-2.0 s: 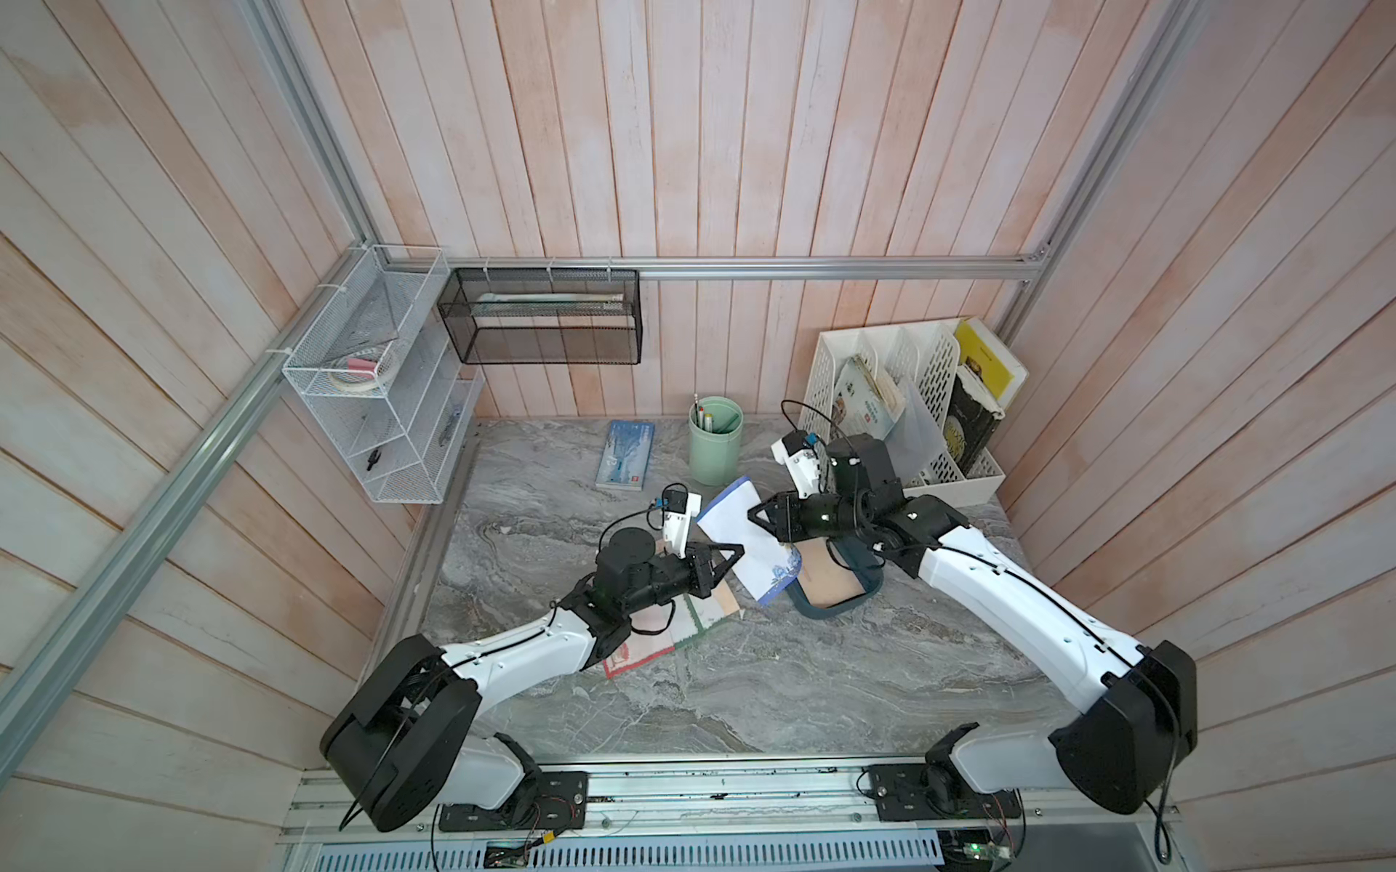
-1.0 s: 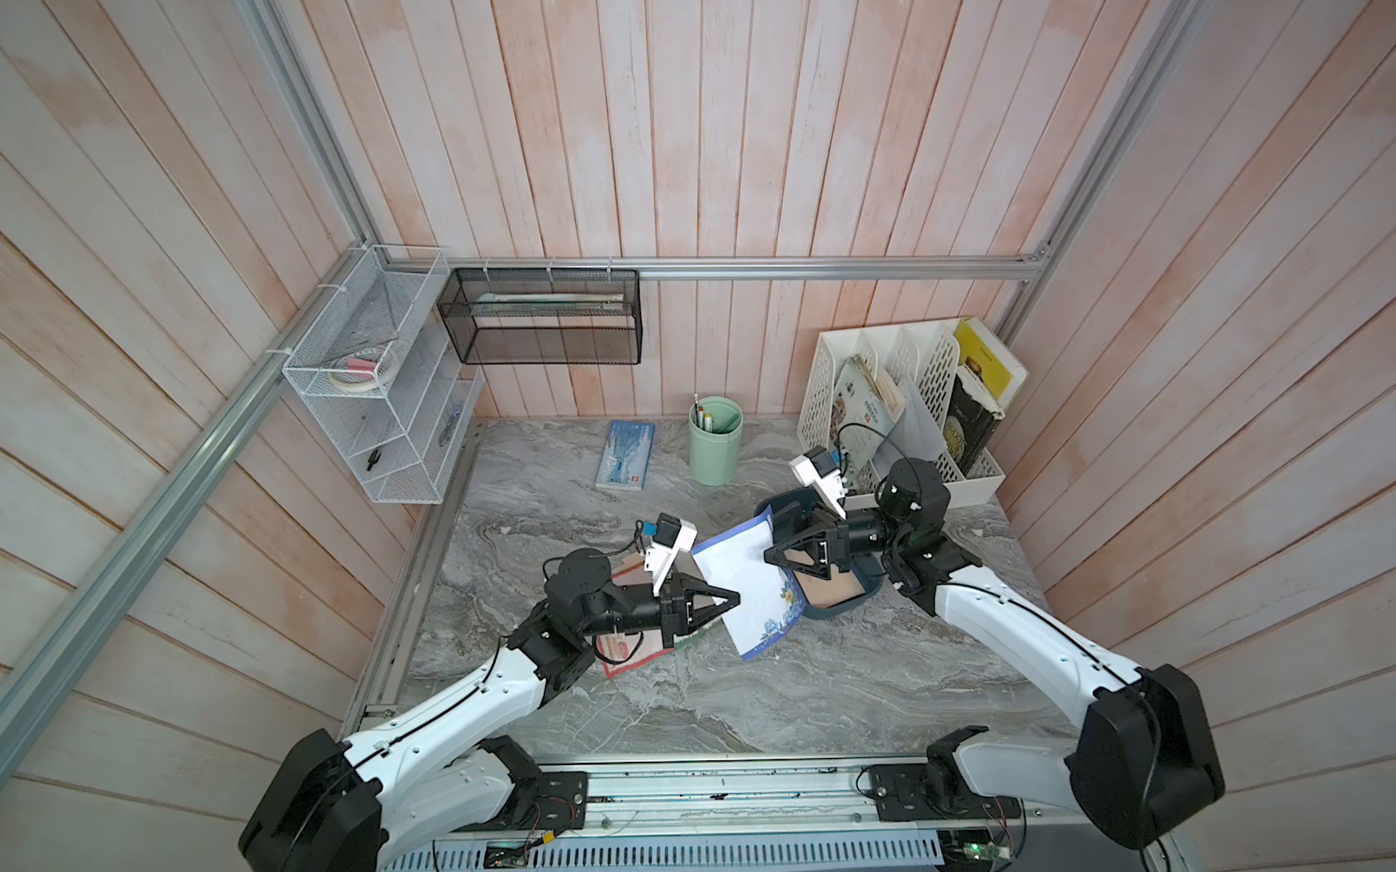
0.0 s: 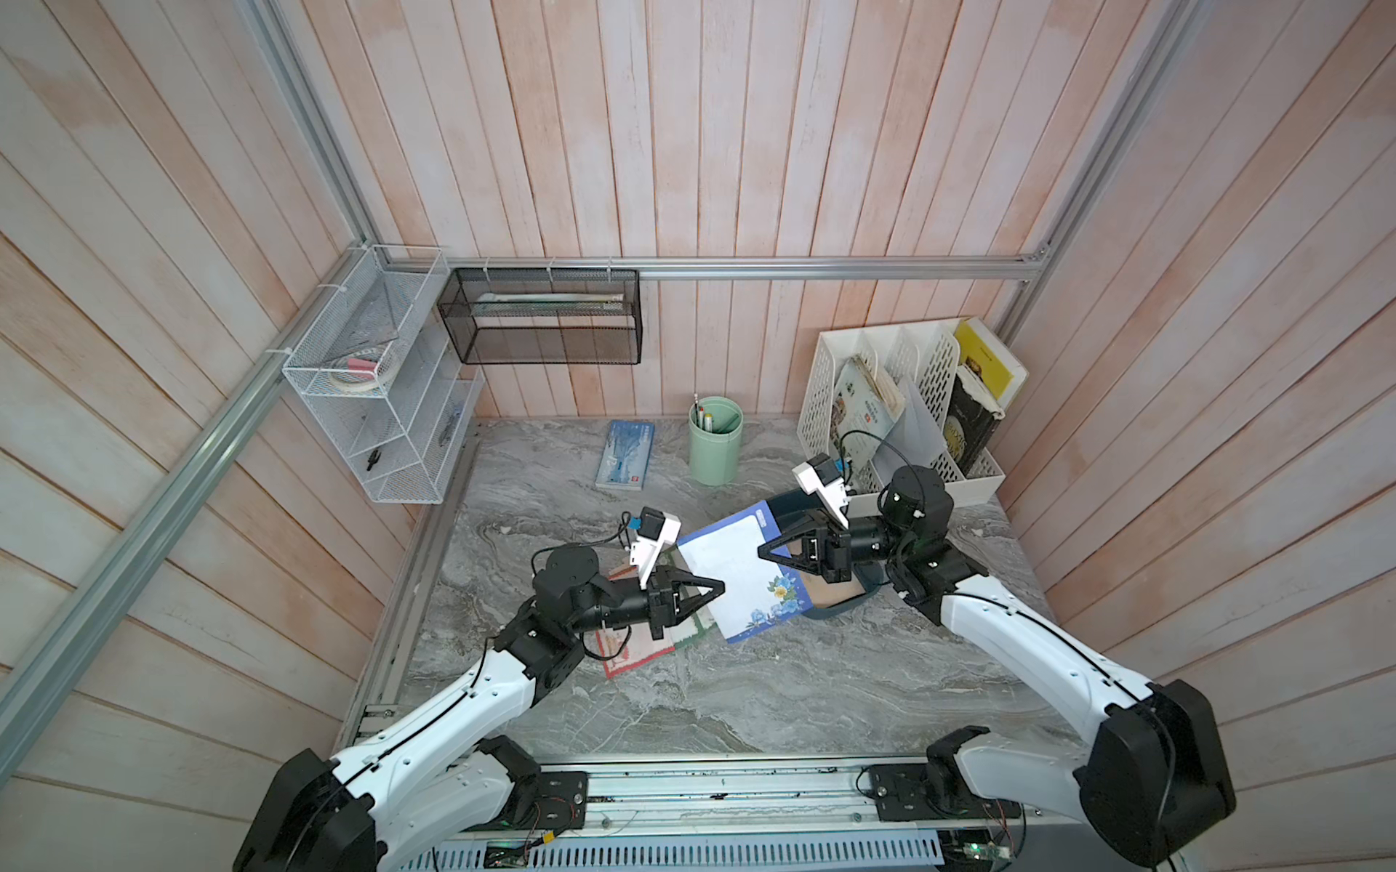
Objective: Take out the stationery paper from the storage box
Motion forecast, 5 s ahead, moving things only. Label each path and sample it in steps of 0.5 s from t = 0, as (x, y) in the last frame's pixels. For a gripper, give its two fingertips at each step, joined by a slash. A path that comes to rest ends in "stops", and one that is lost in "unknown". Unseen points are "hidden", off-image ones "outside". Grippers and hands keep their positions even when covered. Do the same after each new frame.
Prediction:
blue-bordered white paper: (744, 571) (695, 576) (645, 590) (642, 611) stops
tan paper sheet: (822, 569) (822, 569) (822, 569) (822, 568) (821, 563) (823, 556) (801, 544) (760, 536) (738, 546) (731, 555) (729, 569)
robot's left gripper: (723, 587)/(723, 587) (680, 578)/(680, 578) (645, 599)/(645, 599) (605, 615)/(641, 605) (586, 613)/(626, 598) (608, 606)/(645, 593) (679, 587)/(704, 585) (708, 563)/(730, 571) (720, 547)/(732, 557) (725, 550)/(725, 550) (721, 565)/(721, 565)
robot's right gripper: (760, 551)/(760, 551) (769, 508)/(782, 501) (810, 556)/(840, 554) (812, 556)/(846, 553) (818, 545)/(832, 545) (824, 548)/(825, 548) (800, 506)/(800, 506) (754, 507)/(757, 507) (737, 520)/(740, 519) (735, 526)/(742, 524) (758, 538)/(762, 527)

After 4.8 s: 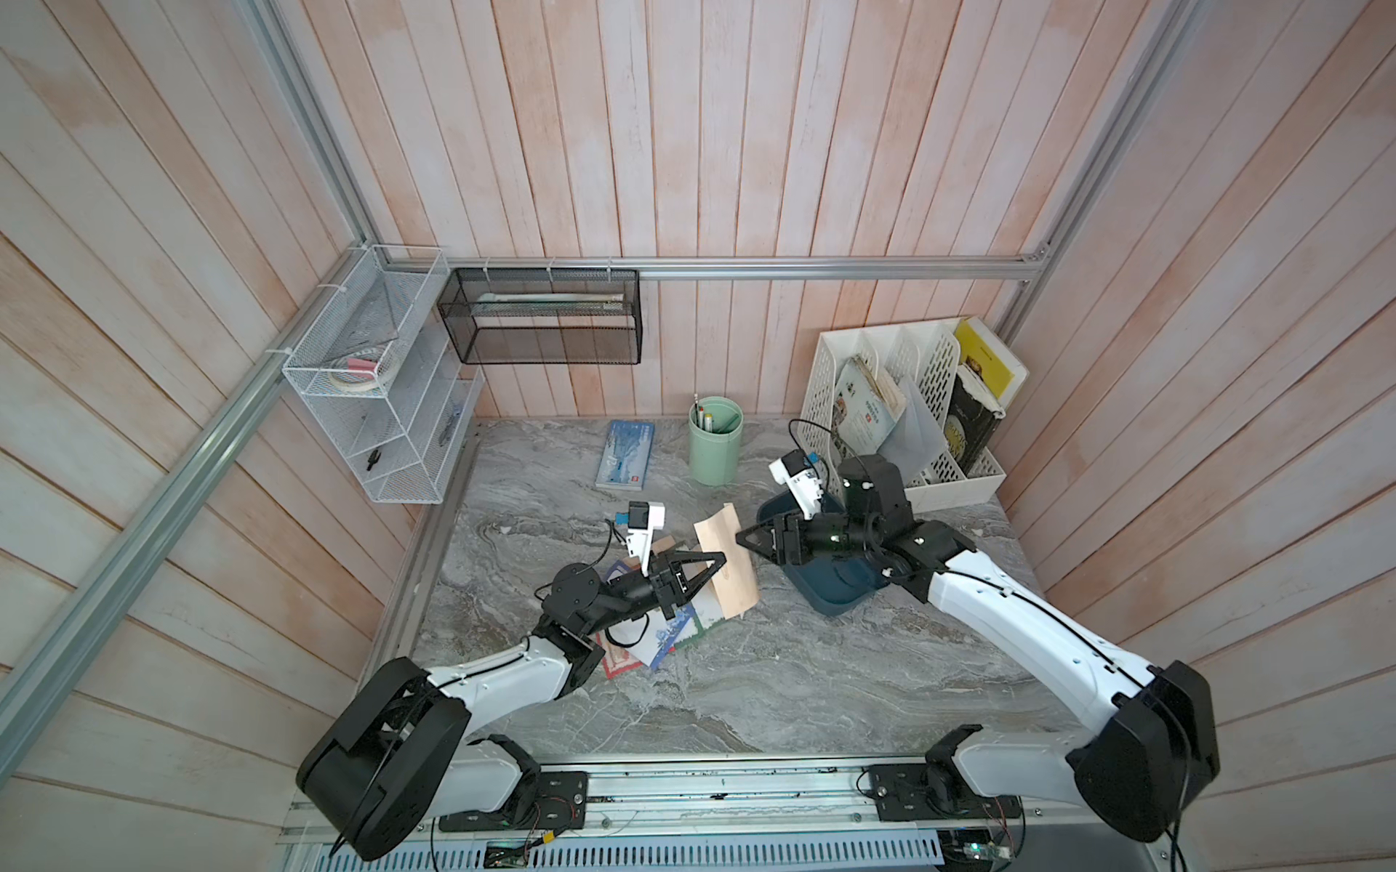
tan paper sheet: (724, 560) (735, 580) (731, 584) (731, 584) (719, 580) (661, 549) (641, 582) (657, 593) stops
robot's left gripper: (723, 556)/(724, 557) (718, 577)/(718, 577) (716, 580)/(716, 580) (711, 580)/(711, 581) (706, 580)/(706, 580) (651, 549)/(651, 549) (628, 576)/(628, 576) (586, 606)/(631, 585) (521, 560)/(577, 542) (499, 552)/(555, 544) (511, 531)/(563, 528)
robot's right gripper: (737, 537)/(755, 530) (761, 553)/(737, 537) (737, 570)/(726, 566) (741, 562)/(736, 560) (743, 552)/(743, 552) (811, 524)/(795, 515) (818, 504)/(853, 492) (829, 512)/(873, 507) (862, 510)/(916, 515) (886, 544)/(942, 552) (913, 528)/(968, 543)

